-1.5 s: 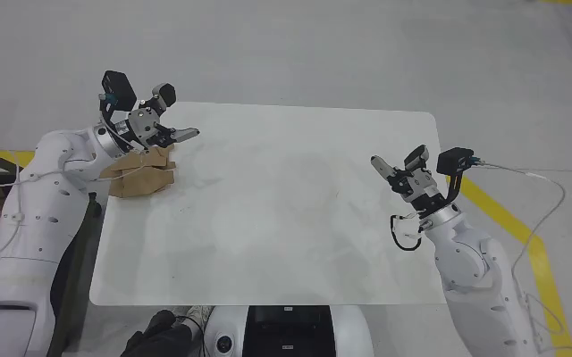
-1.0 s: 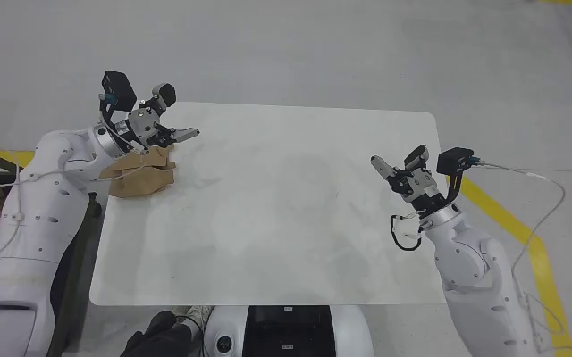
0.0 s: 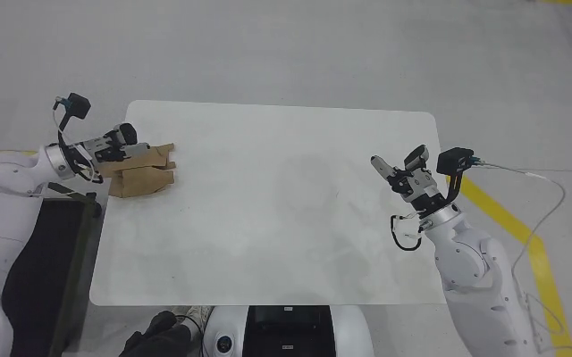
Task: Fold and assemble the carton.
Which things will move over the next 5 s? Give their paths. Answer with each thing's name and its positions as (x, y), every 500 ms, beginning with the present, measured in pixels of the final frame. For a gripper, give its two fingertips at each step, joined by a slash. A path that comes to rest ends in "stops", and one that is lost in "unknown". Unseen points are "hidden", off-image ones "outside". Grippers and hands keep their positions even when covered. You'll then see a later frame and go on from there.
brown cardboard carton: (138, 170) (138, 170) (138, 170) (138, 170) (139, 169) (140, 169) (160, 161) (185, 151) (210, 141) (240, 158) (241, 160)
robot's left gripper: (134, 131)/(148, 148) (126, 133)/(139, 147) (112, 140)/(129, 144) (68, 159)/(92, 149) (77, 181)/(102, 164) (97, 169)/(108, 158) (88, 129)/(88, 128) (101, 88)/(101, 88) (165, 96)/(165, 95) (207, 121)/(207, 121) (206, 120)/(206, 120)

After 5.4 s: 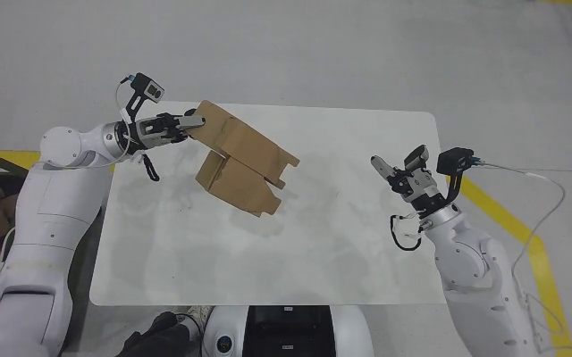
robot's right gripper: (370, 160)/(408, 147) (350, 153)/(357, 156) (315, 178)/(304, 176) (314, 186)/(298, 181) (310, 206)/(286, 194) (295, 219)/(271, 203) (289, 223)/(262, 204) (297, 218)/(272, 196) (310, 212)/(270, 190) (301, 203)/(261, 192) (284, 207)/(250, 200)

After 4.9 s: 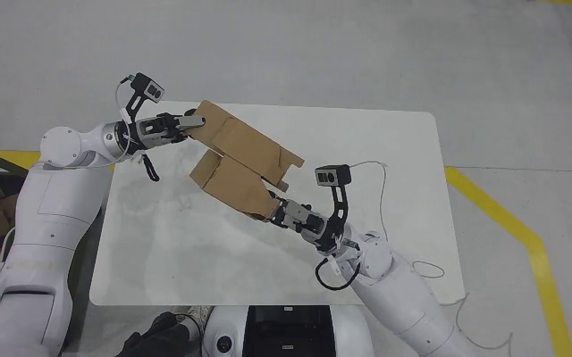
brown cardboard carton: (241, 162) (241, 161) (244, 159) (257, 162) (269, 178) (265, 200) (265, 198) (265, 195) (265, 186) stops
robot's left gripper: (206, 120)/(206, 120) (206, 120)/(206, 120) (206, 120)/(206, 120) (209, 128)/(192, 113) (207, 130)/(185, 112) (207, 130)/(185, 112) (210, 131)/(188, 111) (223, 153)/(193, 130) (232, 167)/(199, 145) (237, 182)/(208, 161) (234, 189)/(209, 170)
robot's right gripper: (289, 206)/(252, 199) (257, 205)/(248, 202) (253, 203)/(253, 203) (264, 196)/(264, 196) (288, 214)/(287, 214) (287, 227)/(287, 227) (290, 221)/(289, 221) (290, 218)/(290, 218) (283, 209)/(283, 209) (275, 207)/(275, 207) (273, 207)/(272, 207)

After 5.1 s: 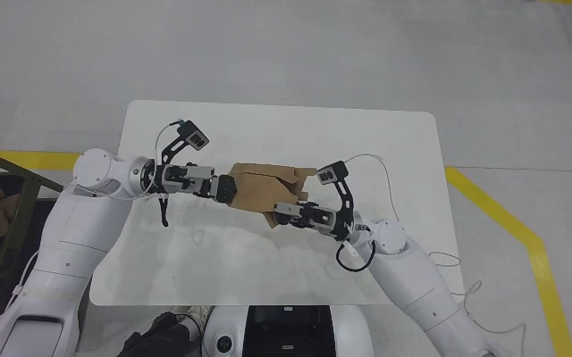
brown cardboard carton: (265, 189) (267, 188) (260, 194) (250, 194) (243, 194) (242, 198) (244, 197) (245, 196) (244, 194) (240, 192) (239, 193)
robot's left gripper: (235, 191)/(210, 172) (237, 196)/(213, 176) (237, 196)/(216, 176) (234, 186)/(204, 159) (235, 190)/(200, 158) (240, 205)/(214, 183) (237, 202)/(224, 190) (238, 201)/(232, 196) (238, 197)/(233, 192) (235, 196)/(235, 195) (237, 200)/(237, 200)
robot's right gripper: (273, 206)/(273, 206) (273, 205)/(273, 205) (269, 210)/(268, 210) (266, 217)/(266, 218) (266, 216)/(266, 216) (268, 210)/(267, 210) (269, 208)/(269, 208) (267, 205)/(266, 206) (263, 205)/(263, 205) (263, 204)/(262, 204) (280, 197)/(263, 199)

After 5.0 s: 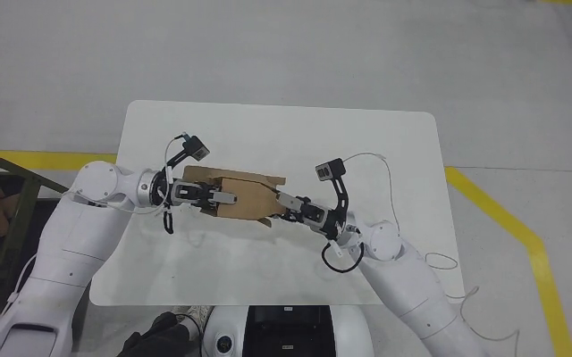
brown cardboard carton: (239, 193) (236, 191) (235, 188) (236, 183) (241, 177) (246, 172) (248, 169) (248, 168) (248, 168) (250, 172) (251, 179)
robot's left gripper: (237, 200)/(237, 200) (240, 199)/(240, 199) (241, 198)/(241, 198) (235, 187)/(235, 187) (246, 177)/(246, 177) (249, 170)/(249, 170) (245, 168)/(245, 168) (246, 167)/(246, 166) (248, 169)/(248, 169) (247, 172)/(247, 171) (251, 187)/(251, 187)
robot's right gripper: (280, 197)/(263, 199) (276, 200)/(254, 199) (264, 200)/(245, 200) (295, 193)/(266, 188) (301, 190)/(269, 188) (297, 199)/(263, 198) (305, 193)/(275, 192) (294, 202)/(261, 202) (283, 200)/(251, 202) (313, 186)/(277, 189) (323, 173)/(285, 176)

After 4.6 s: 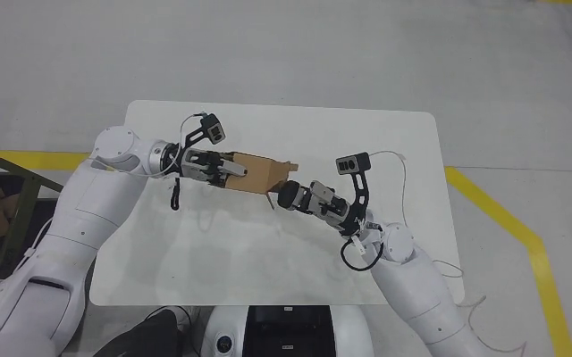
brown cardboard carton: (250, 173) (252, 181) (253, 189) (255, 196) (248, 177) (247, 174) (249, 182) (252, 189) (250, 192) (248, 194) (246, 198)
robot's left gripper: (247, 173)/(247, 173) (253, 193)/(253, 193) (252, 208)/(252, 208) (247, 194)/(247, 194) (238, 170)/(238, 169) (242, 170)/(241, 169) (248, 185)/(248, 185) stops
robot's right gripper: (315, 185)/(278, 189) (325, 170)/(287, 173) (320, 171)/(281, 178) (331, 167)/(290, 172) (319, 198)/(293, 208) (303, 203)/(276, 212) (287, 197)/(265, 204) (275, 201)/(258, 207) (264, 206)/(250, 213) (264, 205)/(247, 212) (298, 194)/(269, 197)

